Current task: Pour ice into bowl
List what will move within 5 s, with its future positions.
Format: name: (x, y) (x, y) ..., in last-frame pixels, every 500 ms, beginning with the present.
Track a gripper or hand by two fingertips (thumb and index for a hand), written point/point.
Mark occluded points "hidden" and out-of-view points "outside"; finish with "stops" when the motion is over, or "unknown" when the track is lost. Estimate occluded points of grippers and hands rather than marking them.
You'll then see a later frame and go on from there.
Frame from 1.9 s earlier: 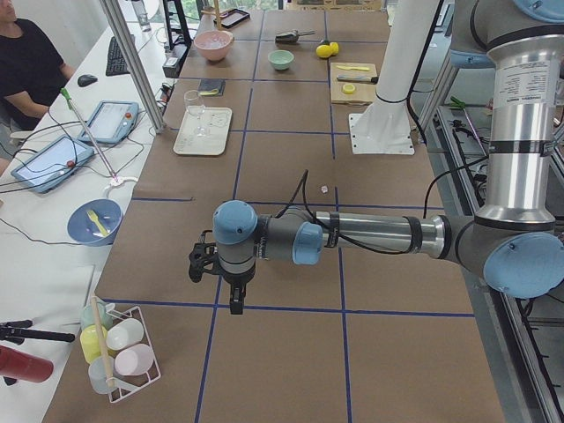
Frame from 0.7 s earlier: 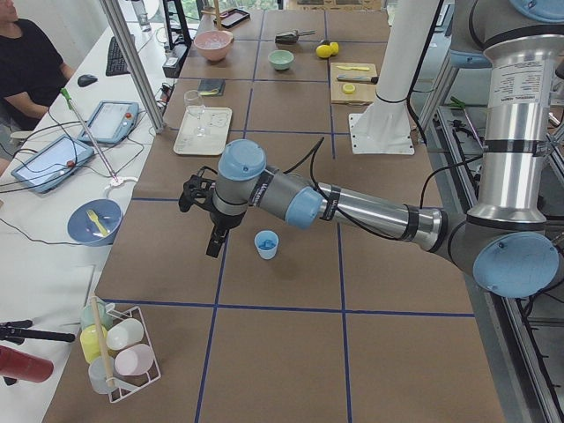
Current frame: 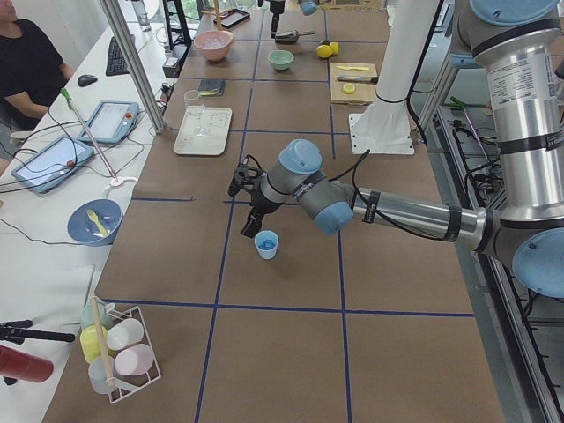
green bowl: (280, 60) (280, 60) (280, 59) (281, 57) (269, 62) (274, 87) (278, 111) (277, 129) (277, 147) stops
robot's left gripper: (243, 233)/(252, 208) (245, 233)/(253, 208) (246, 233)/(254, 208) (248, 233)/(256, 208) (254, 235)/(261, 211) (277, 243)/(281, 220) (286, 256)/(287, 232) (280, 255)/(281, 232) (272, 258)/(273, 237) (265, 260)/(266, 239) (263, 259)/(263, 238)
robot's right gripper: (274, 37)/(275, 31) (281, 55)/(283, 48) (284, 59)/(285, 55) (283, 55)/(283, 55) (273, 57)/(273, 57) (276, 86)/(276, 85) (283, 112)/(284, 111) (278, 134)/(278, 134) (281, 141)/(281, 140) (281, 144)/(283, 139) (278, 144)/(285, 134)

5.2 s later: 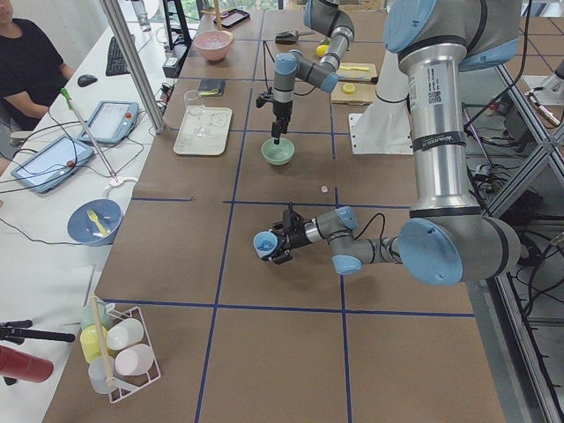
light blue cup: (265, 244) (263, 239) (261, 226) (260, 197) (259, 175) (258, 163) (258, 153) (264, 148) stops
robot's left gripper: (262, 258)/(263, 238) (258, 256)/(259, 238) (255, 244)/(258, 230) (254, 214)/(258, 200) (251, 186)/(257, 176) (247, 176)/(254, 172) (250, 156)/(257, 158) (256, 147)/(262, 155) (259, 144)/(265, 156) stops
robot's right gripper: (277, 144)/(284, 134) (271, 139)/(279, 130) (261, 128)/(270, 119) (262, 108)/(269, 101) (267, 98)/(273, 91) stops

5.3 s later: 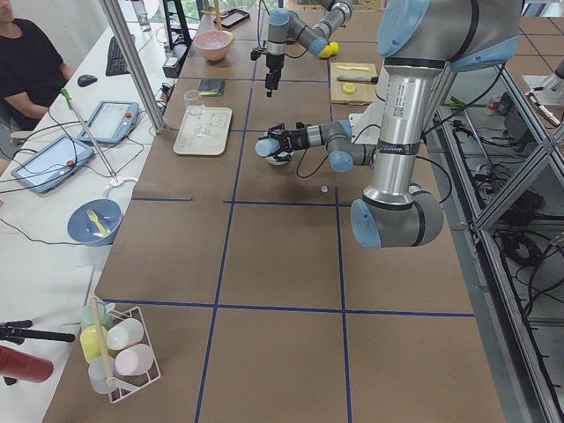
light blue cup: (267, 146) (267, 144) (266, 141) (266, 139) (267, 144) (267, 154) (267, 175) (268, 196) (268, 214) (266, 221) (264, 229)
robot's left gripper: (258, 140)/(262, 156) (258, 139)/(262, 155) (258, 135)/(262, 151) (258, 130)/(263, 145) (259, 136)/(264, 151) (253, 152)/(261, 166) (253, 180)/(263, 187) (256, 208)/(266, 205) (259, 226)/(266, 215) (261, 234)/(265, 219) (258, 242)/(260, 227)
robot's right gripper: (270, 97)/(276, 90) (270, 96)/(276, 90) (270, 96)/(276, 90) (270, 96)/(276, 90) (270, 96)/(276, 90) (270, 96)/(276, 90) (270, 96)/(276, 90) (272, 98)/(277, 92) (275, 103)/(280, 97) (275, 126)/(280, 117) (278, 143)/(282, 133)

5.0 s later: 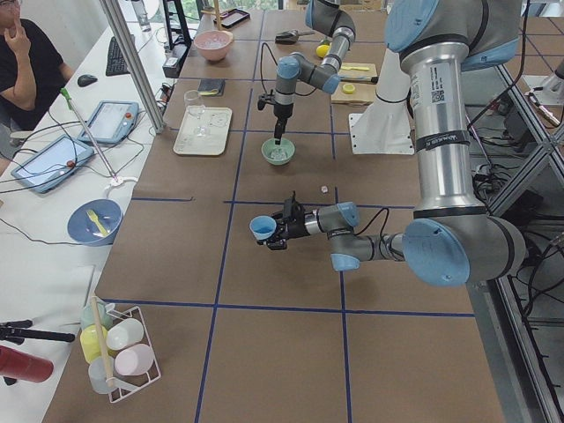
green bowl: (278, 151) (278, 151) (278, 151) (279, 151) (274, 144) (269, 136) (267, 127) (270, 116) (273, 105) (276, 92) (279, 77)
ice cubes: (279, 155) (279, 155) (279, 155) (279, 154) (274, 147) (269, 140) (268, 131) (271, 120) (274, 108) (277, 96) (280, 80)
person's hand: (6, 31)/(17, 18) (6, 31)/(17, 20) (6, 32)/(18, 21) (10, 36)/(23, 27) (26, 49)/(38, 47) (41, 63)/(53, 67) (50, 71)/(62, 78) outside outside outside outside
robot's left gripper: (258, 242)/(260, 227) (257, 242)/(260, 227) (258, 243)/(260, 227) (258, 246)/(261, 231) (258, 245)/(261, 230) (260, 247)/(263, 230) (261, 247)/(266, 227) (261, 242)/(267, 223) (262, 238)/(269, 219) (250, 231)/(261, 214) (224, 232)/(239, 217)
robot's right gripper: (278, 144)/(282, 133) (281, 149)/(285, 137) (283, 147)/(284, 143) (283, 144)/(283, 144) (279, 140)/(279, 139) (272, 132)/(273, 132) (270, 116)/(270, 115) (270, 104)/(271, 104) (273, 100)/(273, 100) (281, 89)/(281, 88) (286, 72)/(286, 72)

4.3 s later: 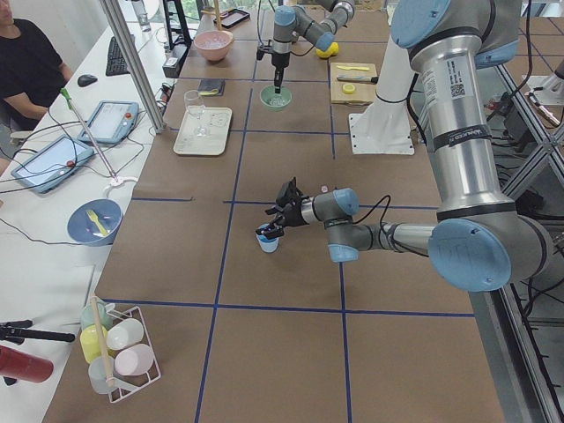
green bowl: (275, 98) (278, 82) (281, 67) (282, 57) stops
ice cubes: (276, 101) (279, 86) (282, 70) (283, 60) stops
robot's left gripper: (257, 232)/(266, 214) (232, 231)/(246, 215) (209, 232)/(226, 218) (210, 235)/(228, 220) (210, 241)/(229, 226) (207, 244)/(226, 228) (200, 252)/(219, 234) (199, 271)/(219, 249) (224, 300)/(240, 271) (231, 304)/(242, 274) (232, 306)/(238, 274)
robot's right gripper: (278, 93)/(278, 93) (285, 79)/(286, 79) (285, 61)/(285, 61) (281, 51)/(281, 51) (282, 48)/(282, 47) (280, 41)/(282, 36) (279, 22)/(278, 14) (281, 6)/outside (284, 6)/(283, 0) stops

